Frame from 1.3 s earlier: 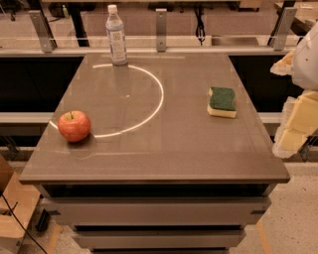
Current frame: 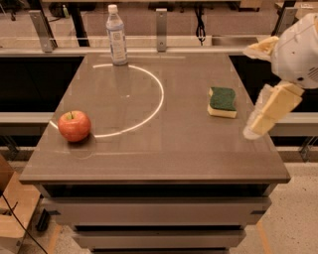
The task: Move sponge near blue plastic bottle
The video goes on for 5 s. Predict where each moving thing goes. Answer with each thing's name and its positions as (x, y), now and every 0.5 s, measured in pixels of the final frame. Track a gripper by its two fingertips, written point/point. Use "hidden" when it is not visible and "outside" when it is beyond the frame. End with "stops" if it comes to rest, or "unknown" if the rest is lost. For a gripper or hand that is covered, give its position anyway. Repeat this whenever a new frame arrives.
green and yellow sponge: (222, 102) (222, 102) (222, 102) (222, 102) (222, 102) (222, 102) (222, 102) (222, 102) (222, 102) (221, 100) (217, 94)
robot gripper: (249, 134)/(245, 52) (249, 138)/(248, 57) (242, 135)/(247, 61) (232, 125)/(244, 64) (227, 122)/(242, 67) (224, 121)/(240, 70) (216, 115)/(237, 72) (211, 112)/(236, 75) (211, 115)/(236, 80) (209, 111)/(228, 83) (205, 106)/(221, 79)

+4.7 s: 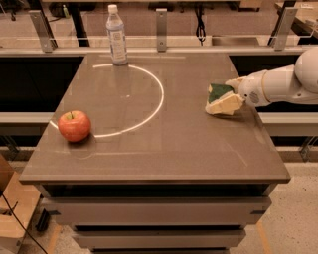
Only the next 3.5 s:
green and yellow sponge: (221, 99) (216, 92) (212, 85) (195, 79) (178, 74) (162, 69) (149, 66) (136, 64)
robot gripper: (209, 110)/(226, 83) (204, 103)/(219, 77) (200, 96)/(215, 69) (182, 89)/(198, 66) (164, 82)/(182, 62) (148, 76)/(166, 59) (136, 72)/(153, 56) (123, 69)/(140, 54)

